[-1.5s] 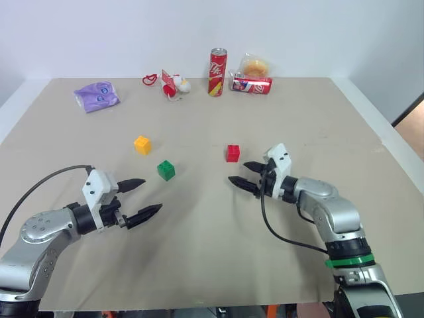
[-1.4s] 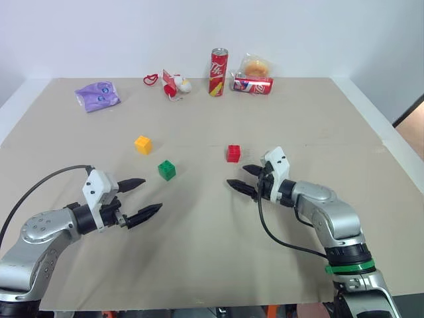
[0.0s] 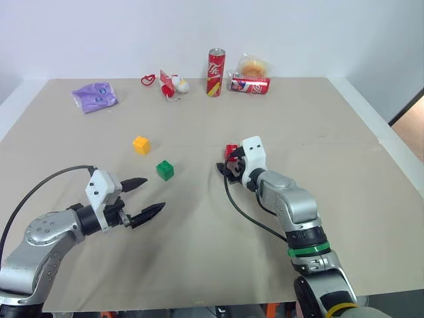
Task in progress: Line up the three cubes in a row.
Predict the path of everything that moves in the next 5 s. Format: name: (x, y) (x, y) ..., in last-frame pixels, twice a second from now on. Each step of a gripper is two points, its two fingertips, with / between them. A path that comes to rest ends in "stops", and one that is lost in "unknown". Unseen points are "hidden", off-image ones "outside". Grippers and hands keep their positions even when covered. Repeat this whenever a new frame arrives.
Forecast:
red cube: (231, 153) (231, 153) (228, 152) (223, 161) (234, 178) (238, 182) (239, 183) (239, 183) (236, 183) stops
yellow cube: (141, 145) (141, 145) (141, 145) (142, 145) (138, 146) (138, 146) (138, 146) (136, 147) (134, 147) stops
left gripper: (148, 180)/(166, 203) (147, 179)/(166, 202) (146, 181)/(165, 203) (146, 185)/(164, 209) (151, 193)/(166, 219) (154, 184)/(170, 211) (157, 175)/(170, 202) (166, 170)/(177, 199) (167, 170)/(177, 199) (154, 170)/(167, 196) (130, 170)/(150, 187)
right gripper: (237, 156)/(217, 164) (240, 149)/(220, 157) (233, 149)/(223, 156) (226, 157)/(220, 168) (237, 170)/(234, 185) (240, 173)/(238, 189) (241, 174)/(240, 190) (240, 175)/(240, 193) (237, 172)/(239, 200) (245, 155)/(248, 181) (235, 107)/(233, 136)

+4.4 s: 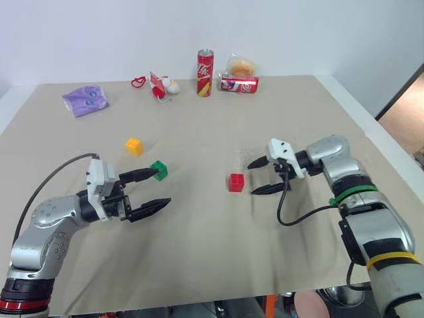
red cube: (237, 183) (235, 182) (240, 183) (239, 183) (242, 184) (242, 184) (245, 184) (243, 184) (246, 184) (246, 183) (238, 180)
green cube: (158, 170) (157, 171) (162, 170) (161, 170) (164, 169) (162, 166) (177, 178) (197, 181) (205, 182) (209, 181) (202, 180)
yellow cube: (134, 146) (132, 147) (138, 146) (137, 146) (140, 145) (141, 145) (144, 144) (142, 145) (144, 144) (145, 143) (137, 145)
left gripper: (160, 170)/(172, 199) (131, 169)/(151, 187) (136, 174)/(155, 191) (151, 168)/(166, 184) (158, 163)/(174, 177) (160, 165)/(172, 171) (176, 174)/(184, 186) (196, 176)/(202, 190) (204, 177)/(210, 192) (207, 175)/(213, 190) (193, 170)/(197, 189)
right gripper: (247, 167)/(250, 193) (239, 105)/(236, 134) (217, 138)/(219, 169) (219, 138)/(219, 170) (217, 138)/(218, 169) (217, 137)/(217, 169) (233, 156)/(237, 189) (255, 167)/(257, 197) (258, 165)/(258, 194) (257, 159)/(256, 190) (254, 157)/(254, 187)

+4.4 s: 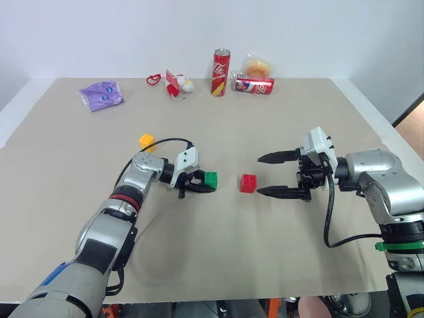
red cube: (248, 184) (240, 181) (231, 178) (230, 179) (233, 183) (236, 183) stops
green cube: (211, 181) (203, 180) (195, 179) (193, 181) (196, 184) (199, 184) stops
yellow cube: (147, 143) (139, 145) (131, 146) (128, 147) (130, 148) (133, 147) (135, 146) stops
left gripper: (210, 176)/(216, 190) (195, 171)/(200, 189) (181, 166)/(185, 188) (159, 169)/(162, 193) (141, 159)/(154, 181) (115, 156)/(139, 166) (116, 151)/(142, 158) (126, 145)/(151, 154) (130, 141)/(155, 150) (131, 140)/(155, 148) (133, 142)/(151, 149)
right gripper: (257, 160)/(256, 190) (255, 157)/(255, 188) (252, 155)/(253, 185) (246, 150)/(247, 180) (230, 127)/(226, 157) (219, 116)/(214, 146) (218, 114)/(212, 144) stops

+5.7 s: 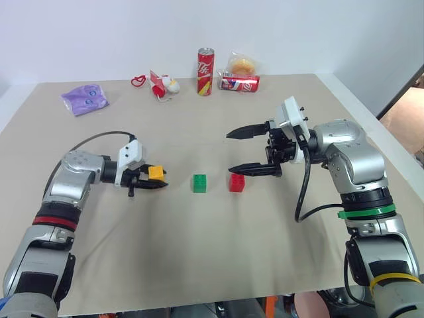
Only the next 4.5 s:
yellow cube: (156, 175) (157, 180) (159, 182) (161, 183) (167, 184) stops
left gripper: (166, 172)/(168, 184) (167, 179)/(168, 191) (169, 180)/(169, 192) (171, 181)/(171, 193) (177, 182)/(177, 194) (180, 182)/(180, 194) (180, 181)/(180, 196) (168, 175)/(169, 200) (129, 172)/(134, 194) (109, 152)/(130, 166)
right gripper: (226, 136)/(228, 170) (229, 141)/(232, 174) (232, 145)/(236, 179) (235, 149)/(240, 184) (236, 150)/(241, 184) (247, 153)/(249, 184) (247, 154)/(249, 185) (244, 151)/(247, 182) (237, 142)/(240, 173) (235, 131)/(231, 160)

